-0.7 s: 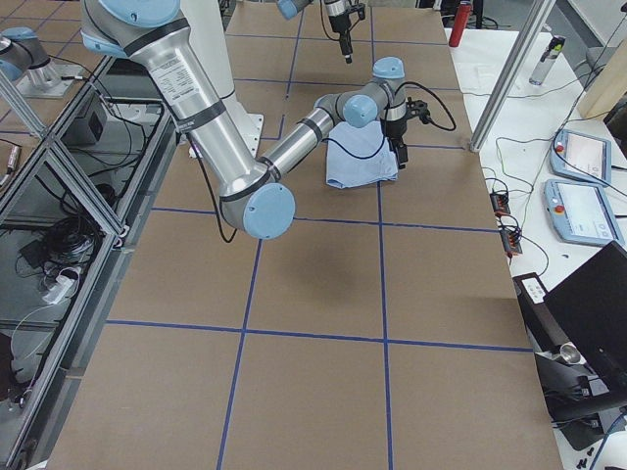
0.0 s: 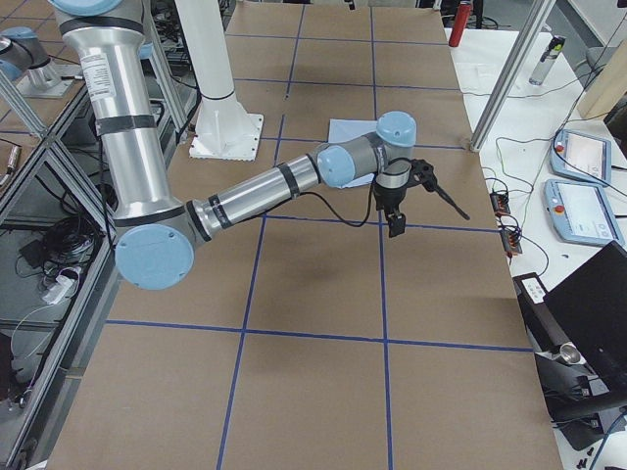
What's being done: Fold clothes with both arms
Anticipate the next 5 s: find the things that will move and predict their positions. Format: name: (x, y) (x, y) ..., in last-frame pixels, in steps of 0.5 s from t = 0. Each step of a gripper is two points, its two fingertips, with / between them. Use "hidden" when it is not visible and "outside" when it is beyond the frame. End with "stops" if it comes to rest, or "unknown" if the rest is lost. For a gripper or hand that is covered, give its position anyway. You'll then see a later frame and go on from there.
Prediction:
robot's left gripper: outside/(352, 11) outside outside outside outside outside stops
robot's right gripper: (380, 210)/(392, 235) (340, 267)/(348, 298) (317, 290)/(319, 323) (314, 292)/(315, 326) (315, 291)/(316, 325) (315, 289)/(317, 322) (316, 285)/(319, 317) (313, 291)/(316, 324) stops

